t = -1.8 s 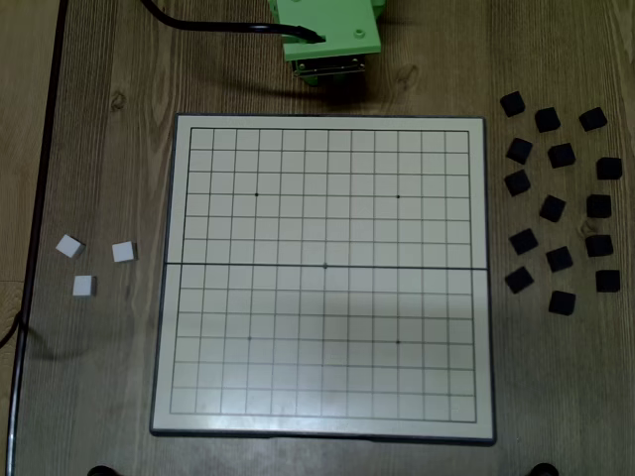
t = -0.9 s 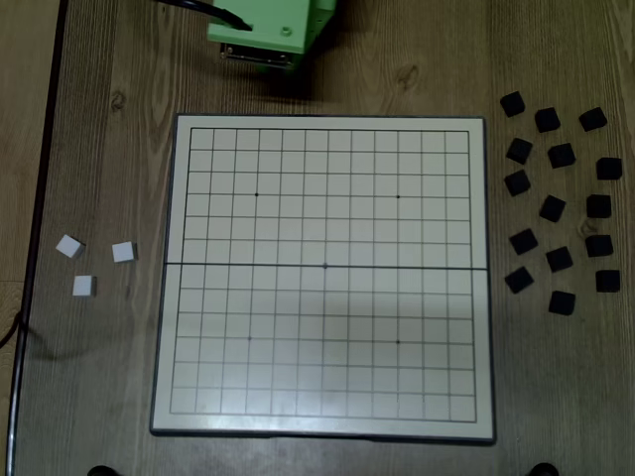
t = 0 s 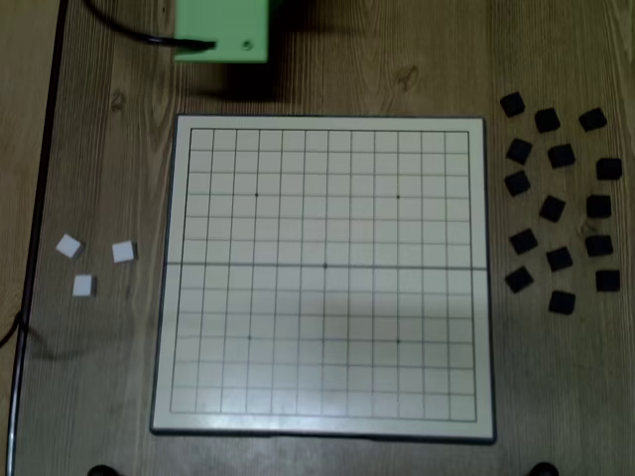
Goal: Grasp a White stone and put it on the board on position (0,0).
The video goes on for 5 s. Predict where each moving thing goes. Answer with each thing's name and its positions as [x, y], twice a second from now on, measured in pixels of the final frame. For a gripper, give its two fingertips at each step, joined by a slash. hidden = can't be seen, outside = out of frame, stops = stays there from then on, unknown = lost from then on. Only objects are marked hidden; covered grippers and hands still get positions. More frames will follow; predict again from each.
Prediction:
gripper: [241, 19]/[241, 19] [153, 82]/[154, 82] [120, 55]/[121, 55] [73, 30]/[74, 31] [60, 88]/[61, 88] [44, 166]/[54, 163] [48, 200]/[59, 195] [57, 221]/[68, 214] [45, 235]/[59, 228] [59, 251]/[72, 243] [64, 257]/[77, 249]

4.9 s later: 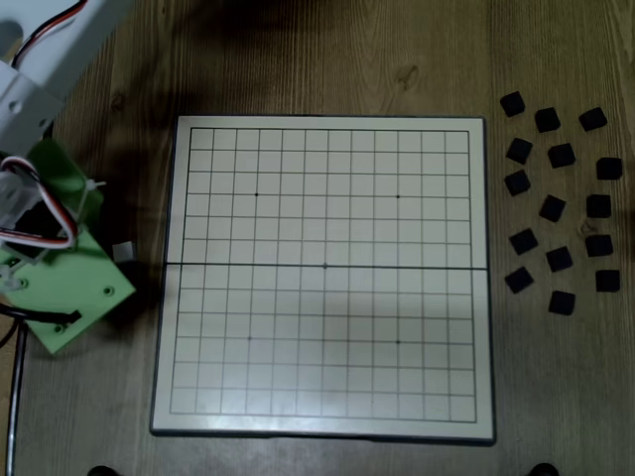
white cube stone: hidden hidden hidden hidden [81, 96] [145, 63] [205, 76] hidden hidden hidden hidden
gripper: [64, 256]/[78, 248] [61, 261]/[65, 259] [58, 261]/[59, 261] [68, 175]/[69, 175] [77, 77]/[78, 77] [144, 26]/[145, 27] [256, 56]/[257, 57] [337, 133]/[339, 133] [334, 177]/[335, 177] [324, 206]/[325, 206] [318, 254]/[319, 255]

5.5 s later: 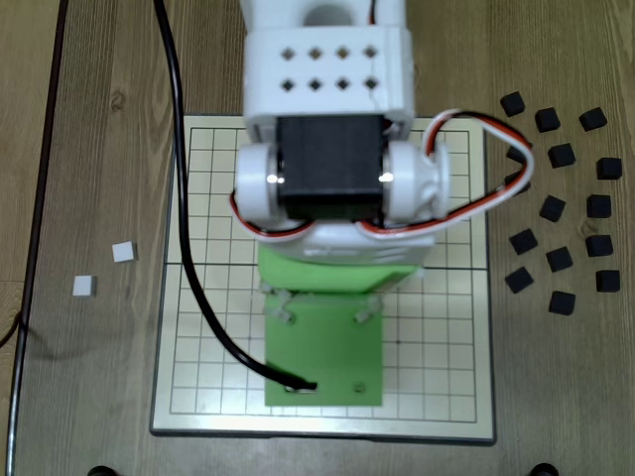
gripper: [318, 264]/[319, 264] [308, 257]/[309, 257] [308, 259]/[309, 259] [309, 259]/[310, 259] [306, 260]/[307, 260] [306, 261]/[320, 261] [306, 261]/[320, 262] [330, 243]/[343, 243] [327, 260]/[330, 259] [322, 245]/[324, 245] [323, 162]/[325, 162]

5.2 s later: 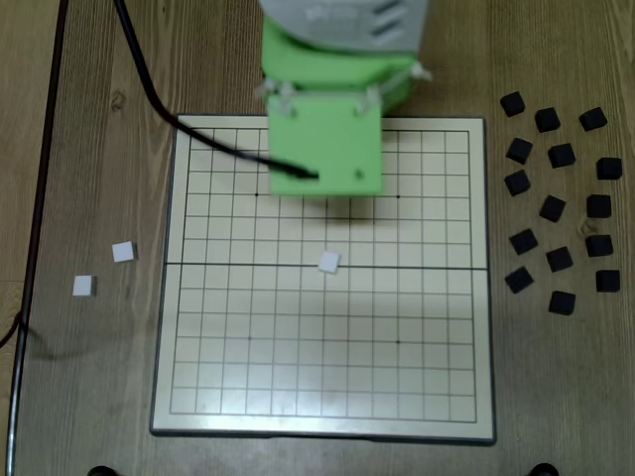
gripper: [320, 124]/[322, 124] [318, 72]/[321, 73] [320, 70]/[321, 70] [316, 49]/[317, 49] stops

